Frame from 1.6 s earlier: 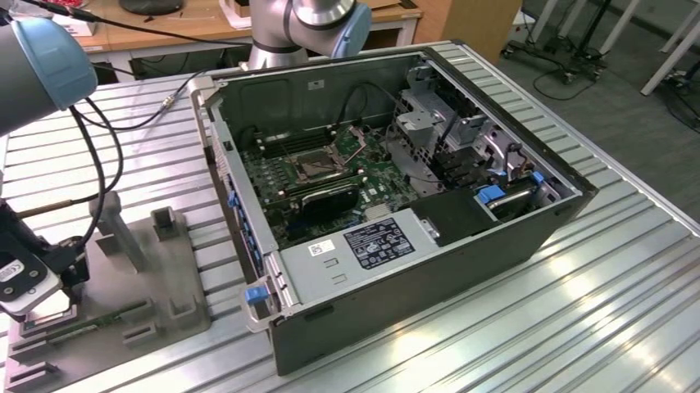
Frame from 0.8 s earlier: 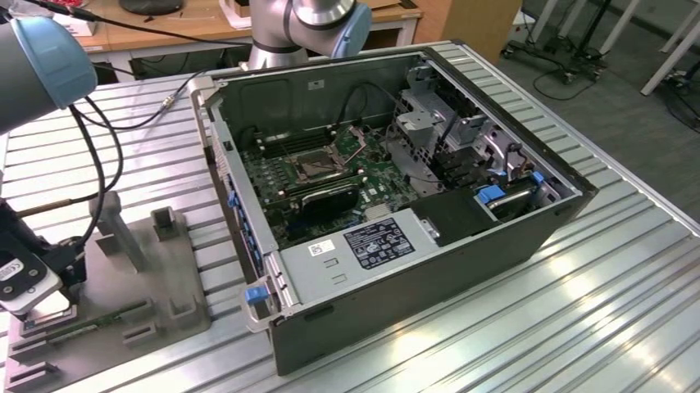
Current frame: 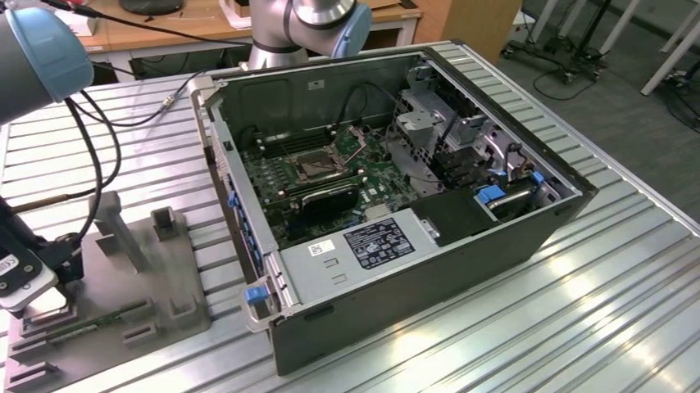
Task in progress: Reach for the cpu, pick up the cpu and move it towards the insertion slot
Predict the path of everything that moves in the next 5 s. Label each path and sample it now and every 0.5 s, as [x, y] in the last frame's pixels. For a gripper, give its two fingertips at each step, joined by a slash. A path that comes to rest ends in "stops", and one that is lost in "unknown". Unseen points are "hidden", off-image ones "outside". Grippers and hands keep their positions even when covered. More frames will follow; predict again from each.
silver square CPU: [46, 302] [46, 302] [45, 302] [44, 301] [43, 300] [41, 299] [41, 298] [40, 296] [38, 295] stops
robot gripper: [19, 313]/[72, 295] [18, 313]/[72, 294] [18, 312]/[71, 294] [17, 312]/[71, 293] [15, 311]/[70, 292] [14, 310]/[69, 291] [13, 309]/[67, 290] [12, 307]/[66, 289] [11, 306]/[65, 287] stops

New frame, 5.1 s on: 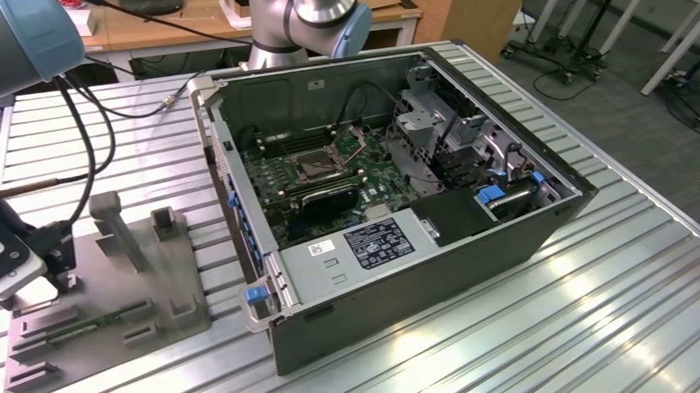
silver square CPU: [35, 291] [34, 290] [33, 289] [31, 288] [30, 287] [29, 285] [28, 285] [28, 285] [26, 283] stops
robot gripper: [8, 302]/[62, 285] [6, 301]/[61, 284] [5, 300]/[60, 283] [4, 299]/[59, 282] [3, 297]/[59, 280] [1, 296]/[57, 280] [1, 296]/[57, 279] [1, 296]/[57, 279] [0, 294]/[55, 277] stops

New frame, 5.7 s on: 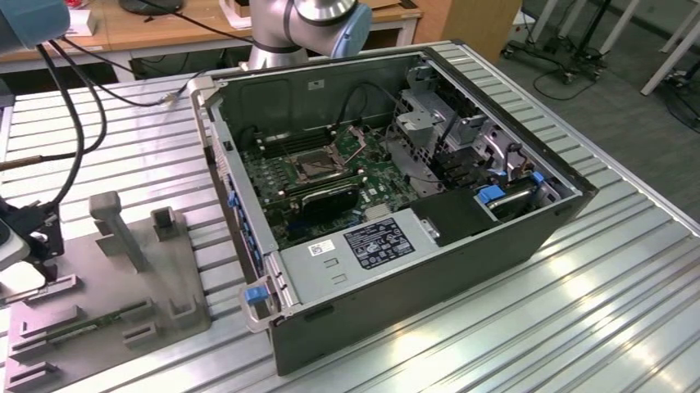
silver square CPU: [21, 277] [19, 276] [17, 275] [16, 273] [14, 272] [14, 272] [14, 271] [11, 269] [8, 266] [5, 263] [3, 260]
robot gripper: [0, 288]/[49, 272] [0, 287]/[48, 271] [0, 285]/[46, 270] [0, 284]/[44, 269] [0, 283]/[43, 267] [0, 283]/[43, 267] [0, 282]/[42, 267] [0, 280]/[40, 265] [0, 276]/[36, 262] [0, 273]/[33, 259] [0, 271]/[31, 257]

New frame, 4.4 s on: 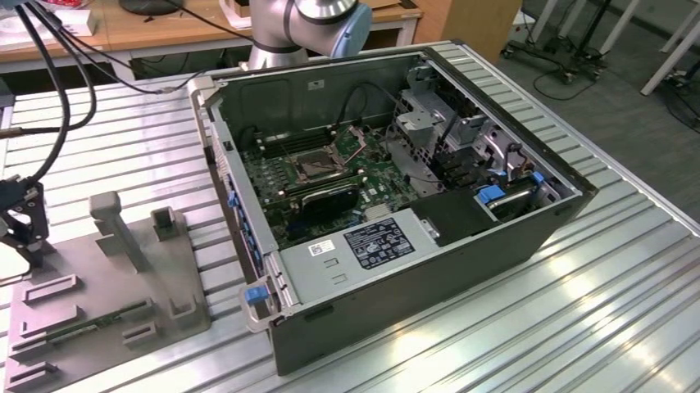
silver square CPU: [5, 263] [3, 260] [2, 258] [1, 257] [1, 256] [0, 254] [0, 253] [0, 251] [0, 248] stops
robot gripper: [0, 274]/[34, 260] [0, 271]/[31, 257] [0, 269]/[29, 255] [0, 268]/[28, 254] [0, 267]/[27, 252] [0, 265]/[26, 251] [0, 264]/[25, 250] [0, 261]/[22, 247] [0, 259]/[19, 245] stops

